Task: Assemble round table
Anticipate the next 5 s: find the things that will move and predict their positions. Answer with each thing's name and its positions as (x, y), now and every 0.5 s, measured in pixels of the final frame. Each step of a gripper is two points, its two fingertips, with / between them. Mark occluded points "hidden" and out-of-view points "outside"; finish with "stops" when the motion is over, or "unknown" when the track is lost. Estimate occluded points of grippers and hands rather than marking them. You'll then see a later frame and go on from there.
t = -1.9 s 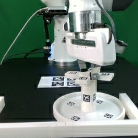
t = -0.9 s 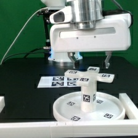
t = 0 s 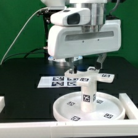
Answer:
gripper: (76, 73)/(96, 69) (76, 76)/(98, 73) (78, 77)/(100, 74) (81, 76)/(97, 75) (82, 75)/(97, 78) (85, 75)/(94, 79) (84, 70)/(98, 75) (78, 69)/(103, 68) (78, 71)/(101, 69) (77, 73)/(100, 70) (78, 76)/(100, 73)

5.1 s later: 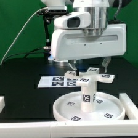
gripper: (79, 77)/(101, 74) (79, 80)/(100, 77) (81, 79)/(97, 78) (82, 78)/(97, 80) (83, 77)/(95, 80) (87, 77)/(91, 81) (91, 77)/(87, 81) (90, 71)/(93, 77) (88, 69)/(103, 73) (81, 70)/(106, 70) (78, 72)/(103, 71)

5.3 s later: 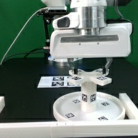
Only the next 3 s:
gripper: (78, 74)/(102, 74) (77, 77)/(101, 77) (80, 78)/(96, 79) (82, 78)/(97, 80) (84, 77)/(94, 81) (86, 77)/(93, 82) (87, 60)/(98, 64)

